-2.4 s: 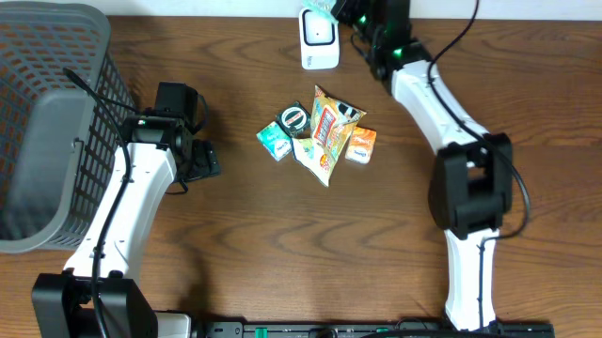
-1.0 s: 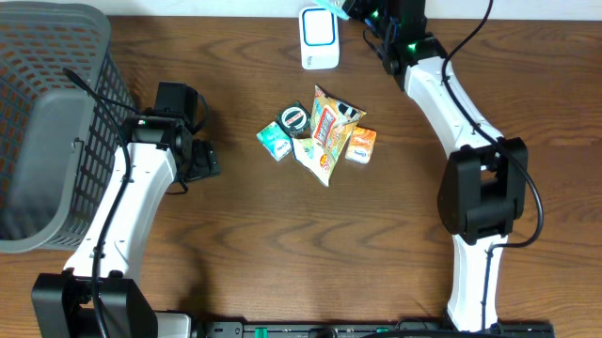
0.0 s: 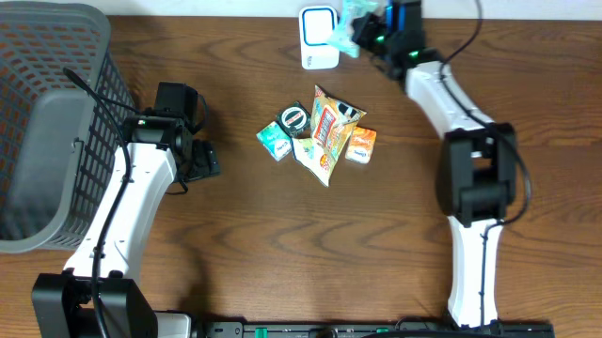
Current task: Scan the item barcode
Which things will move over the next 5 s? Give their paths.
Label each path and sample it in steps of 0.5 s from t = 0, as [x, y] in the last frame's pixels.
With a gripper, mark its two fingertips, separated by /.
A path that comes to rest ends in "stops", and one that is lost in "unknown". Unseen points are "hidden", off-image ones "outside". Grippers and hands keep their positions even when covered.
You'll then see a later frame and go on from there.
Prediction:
light teal pouch: [350, 26] [513, 78] [594, 146] stops
small orange packet: [360, 146] [360, 146] [360, 146] [360, 146] [360, 146] [360, 146] [367, 148] [384, 153] [401, 158] [404, 159] [397, 157]
robot's right gripper: [364, 22]/[364, 22] [547, 77]/[558, 83] [517, 85]/[551, 111] [404, 135]/[430, 151] [361, 145]/[372, 149] [367, 138]/[375, 140] [353, 134]/[358, 134] [352, 141]/[360, 141] [400, 154]/[412, 155] [391, 153]/[406, 150] [401, 159]/[401, 159]

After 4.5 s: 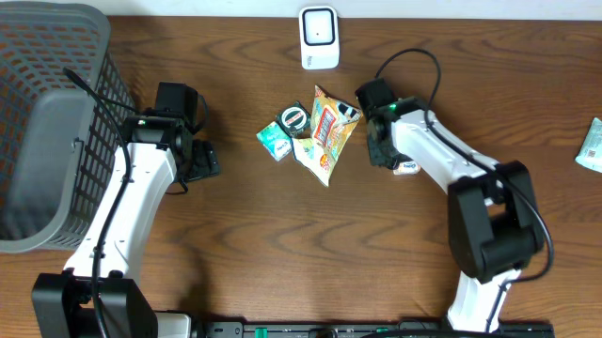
small orange packet: [404, 159] [395, 157] [359, 148] [374, 169] [395, 173] [399, 174] [388, 170] [366, 151] [355, 138] [352, 131] [355, 122]
robot's right gripper: [391, 155]/[405, 152] [400, 159]/[400, 159] [354, 141]/[354, 141] [378, 173]/[378, 173] [405, 160]/[416, 163] [400, 169]/[414, 171] [392, 172]/[402, 176] [373, 163]/[373, 163] [359, 130]/[359, 130] [353, 132]/[353, 132] [358, 120]/[358, 120]

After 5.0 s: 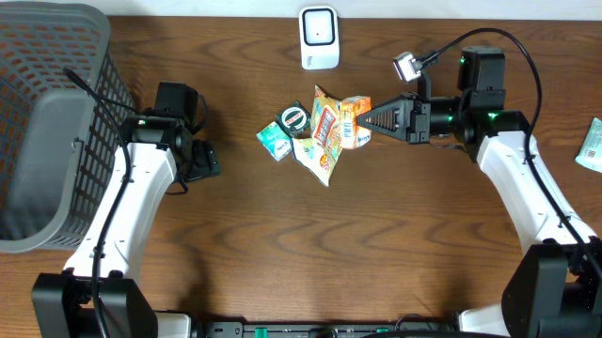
small orange packet: [355, 122] [354, 123] [349, 126] [342, 132] [356, 130] hidden hidden hidden hidden [542, 121] [548, 133]
robot's right gripper: [358, 120]/[358, 120] [357, 120]/[357, 120] [357, 120]/[357, 120] [355, 121]/[355, 121] [362, 152]/[362, 152] [369, 75]/[369, 75] outside [330, 14]/[330, 14] [374, 28]/[374, 28] [532, 103]/[532, 103] [535, 115]/[581, 131]

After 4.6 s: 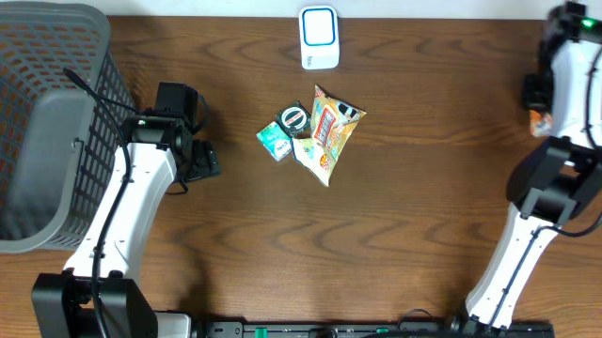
small orange packet: [542, 121] [549, 136] [557, 151] [560, 157] stops
yellow snack bag: [326, 134] [326, 134] [326, 134] [326, 134] [326, 146] [345, 161] [357, 170] [355, 184] [353, 188] [353, 181] [353, 177]
robot's right gripper: [551, 115]/[551, 115] [518, 105]/[559, 123] [394, 97]/[422, 111] [343, 124]/[343, 124] [317, 136]/[317, 136] [361, 168]/[361, 168] [355, 165]/[355, 165] [338, 205]/[338, 205] [359, 165]/[359, 165] [350, 161]/[350, 161] [361, 136]/[361, 136]

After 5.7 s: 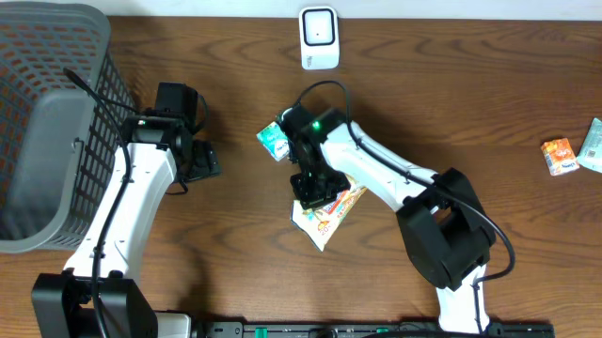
yellow snack bag: [331, 201] [332, 197] [336, 192] [358, 179] [370, 171] [370, 171] [369, 171] [368, 169] [367, 164] [363, 147] [357, 137]
robot's right gripper: [314, 207]/[314, 207] [345, 169]/[345, 169] [347, 176]/[347, 176] [390, 146]/[390, 146] [320, 168]/[323, 168] [314, 164]/[319, 163] [349, 186]/[349, 186] [412, 189]/[412, 189] [396, 210]/[401, 209] [385, 153]/[412, 154] [333, 115]/[352, 118]

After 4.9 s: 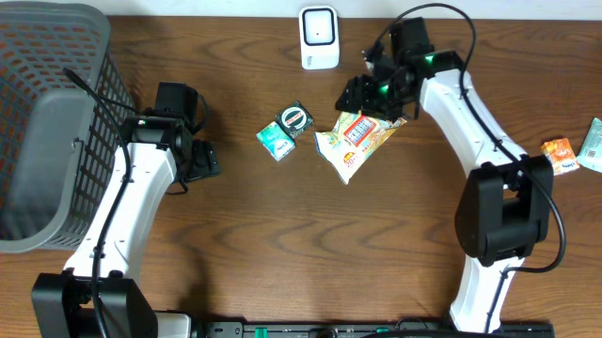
yellow snack bag: [357, 137] [354, 138] [354, 138] [355, 141] [364, 147] [367, 148] [369, 152] [369, 157] [357, 161] [327, 177] [309, 186]
robot's right gripper: [337, 105]/[359, 110] [358, 175]/[367, 174] [357, 148]/[357, 148] [328, 131]/[328, 131] [365, 176]/[365, 176] [375, 128]/[375, 128] [373, 159]/[373, 159] [333, 171]/[372, 150] [365, 154]/[365, 154] [350, 170]/[350, 170] [291, 198]/[328, 174]

